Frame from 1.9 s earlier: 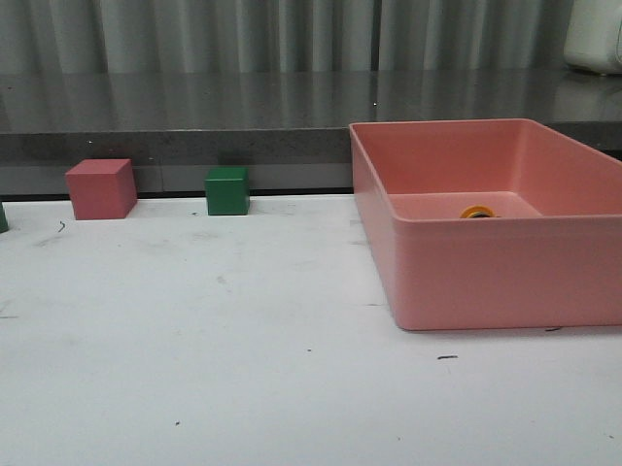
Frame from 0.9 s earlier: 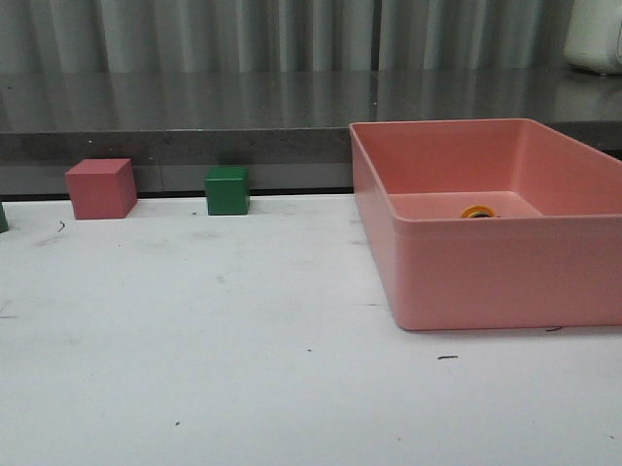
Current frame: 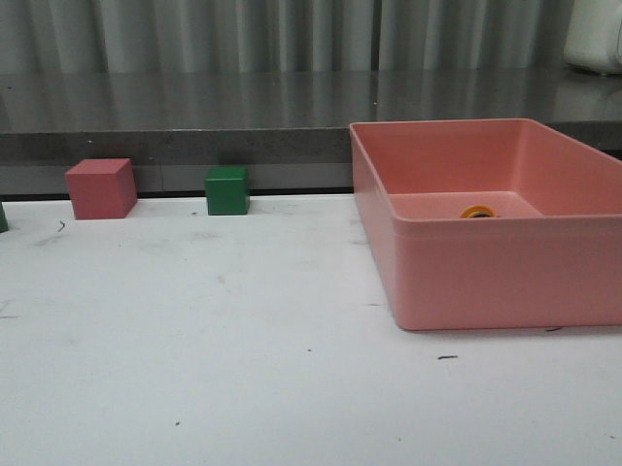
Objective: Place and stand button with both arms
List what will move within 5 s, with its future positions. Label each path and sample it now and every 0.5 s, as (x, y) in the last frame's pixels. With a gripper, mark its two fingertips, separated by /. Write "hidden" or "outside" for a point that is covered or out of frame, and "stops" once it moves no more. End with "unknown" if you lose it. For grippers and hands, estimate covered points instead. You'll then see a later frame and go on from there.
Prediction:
robot's right gripper: outside outside outside outside outside outside (498, 126)/(574, 122) (472, 195)/(540, 188) (459, 243)/(524, 240) (473, 249)/(503, 248) (469, 183)/(501, 183)

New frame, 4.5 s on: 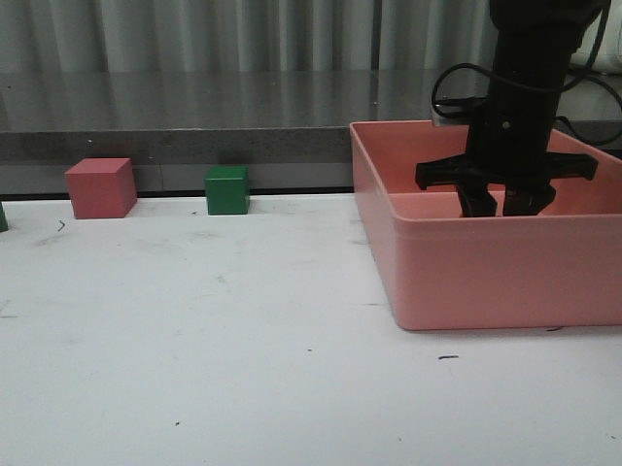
yellow-capped push button: hidden hidden hidden (148, 228) (174, 259) (189, 285) (182, 292) stops
robot's right gripper: (473, 249)/(503, 248) (468, 182)/(501, 182) (289, 146)/(329, 150) (124, 231)/(170, 235) (155, 281)/(194, 280) (164, 298)/(202, 299) (154, 282)/(207, 283) (168, 103)/(226, 100) outside outside outside

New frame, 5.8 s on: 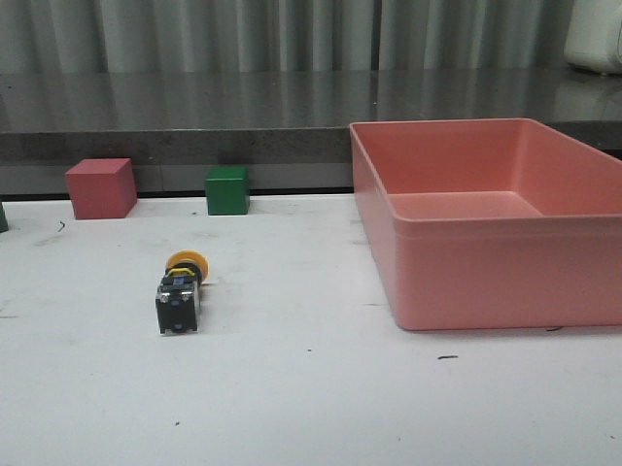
yellow-capped push button: (182, 292) (182, 292) (182, 292) (182, 292) (180, 292) (171, 288) (162, 285) (65, 193) hidden hidden (0, 156)
robot's left gripper: outside outside (100, 195)/(170, 198) (133, 270)/(197, 273) (159, 282)/(214, 283) (161, 286)/(205, 288) (165, 287)/(195, 288) (83, 168)/(115, 171) outside/(2, 105) outside outside/(10, 138)

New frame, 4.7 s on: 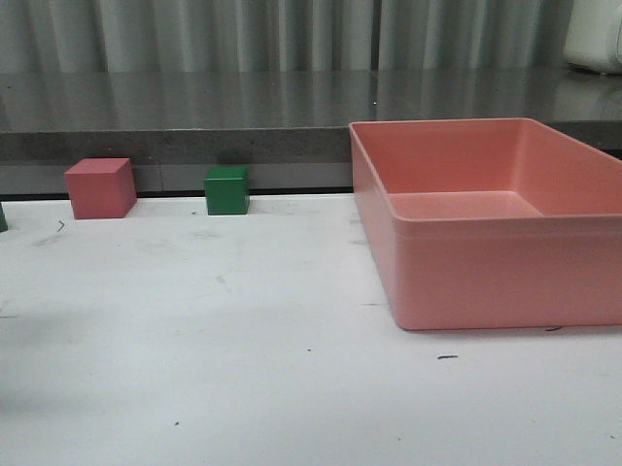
yellow-capped push button: hidden (1, 158) (32, 218) (57, 224) (81, 231) (84, 245) (84, 251) stops
robot's left gripper: outside outside/(26, 150) (37, 215)/(67, 215) (86, 225)/(113, 226) (94, 230)/(121, 231) (85, 244)/(118, 246) (58, 231)/(107, 234) outside/(29, 226) outside stops

